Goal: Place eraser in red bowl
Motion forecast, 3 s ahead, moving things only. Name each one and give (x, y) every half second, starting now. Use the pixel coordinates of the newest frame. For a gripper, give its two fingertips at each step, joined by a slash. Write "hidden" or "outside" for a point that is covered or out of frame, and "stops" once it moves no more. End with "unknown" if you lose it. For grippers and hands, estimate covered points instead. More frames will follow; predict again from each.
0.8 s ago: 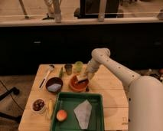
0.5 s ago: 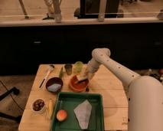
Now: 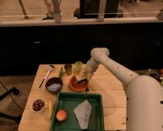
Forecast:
wooden eraser: (81, 79) (77, 80) (77, 80) (76, 80) (76, 80) (77, 81) (79, 82)
robot's right gripper: (85, 77)/(84, 74) (81, 76)/(80, 75) (80, 77)/(80, 76) (80, 78)/(80, 77) (81, 82)/(77, 75) (84, 84)/(77, 72) (83, 84)/(77, 71)

